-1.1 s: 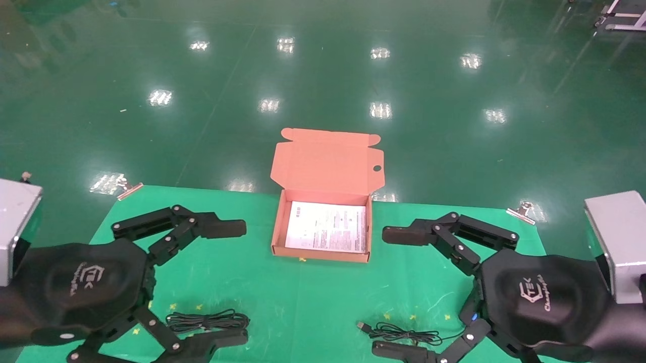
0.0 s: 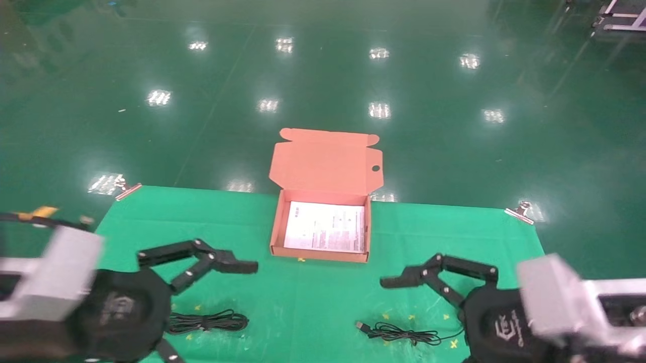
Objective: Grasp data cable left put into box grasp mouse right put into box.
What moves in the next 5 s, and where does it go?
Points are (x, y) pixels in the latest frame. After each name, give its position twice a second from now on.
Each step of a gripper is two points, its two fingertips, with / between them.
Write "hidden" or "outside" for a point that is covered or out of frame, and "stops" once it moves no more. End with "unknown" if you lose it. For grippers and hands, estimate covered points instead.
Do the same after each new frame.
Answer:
black coiled data cable: (208, 322) (208, 322) (208, 322) (208, 322) (208, 322) (208, 322) (208, 321) (209, 320) (209, 320) (209, 296) (222, 219)
black wired mouse: (476, 307) (476, 307) (476, 307) (476, 307) (476, 307) (476, 307) (476, 307) (476, 307) (476, 307) (473, 293) (432, 210)
robot's left gripper: (248, 362)/(252, 278) outside/(245, 313) (212, 362)/(223, 311) (208, 360)/(212, 315) (208, 351)/(208, 311) (206, 346)/(205, 308) (206, 344)/(205, 308) (208, 340)/(207, 314) (209, 332)/(209, 322) (208, 316)/(208, 310) (219, 230)/(218, 224)
robot's right gripper: outside/(392, 300) outside/(427, 322) outside/(444, 329) (447, 355)/(430, 311) (425, 355)/(413, 312) (424, 358)/(413, 316) (424, 357)/(413, 317) (421, 351)/(414, 323) (418, 342)/(415, 331) (420, 313)/(419, 311) (407, 168)/(407, 166)

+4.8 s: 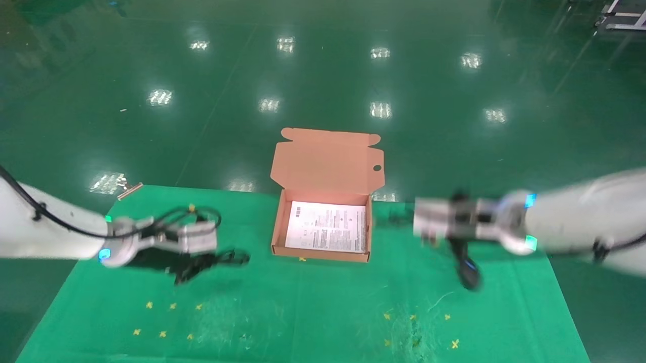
black coiled data cable: (210, 260) (240, 158) (218, 147) (191, 144) (179, 152) (176, 159) (200, 169) (249, 187) (310, 212) (316, 221) (321, 225)
black wired mouse: (468, 273) (378, 115) (359, 130) (344, 159) (321, 206) (314, 237) (318, 239) (320, 241) stops
robot's left gripper: (211, 269)/(211, 263) (231, 176)/(230, 170) (228, 135)/(226, 129) (185, 154)/(183, 149) (160, 167)/(158, 161) (159, 168)/(157, 162) (175, 173)/(173, 167) (247, 193)/(246, 188) (306, 215)/(305, 210) (312, 223)/(311, 218) (304, 211)/(302, 200)
robot's right gripper: (422, 232)/(422, 230) (363, 100)/(364, 97) (320, 67)/(321, 65) (315, 103)/(315, 101) (293, 168)/(293, 166) (312, 196)/(312, 194) (322, 205)/(323, 203) (365, 191)/(368, 179) (424, 193)/(433, 164) (436, 198)/(449, 159) (439, 188)/(452, 148)

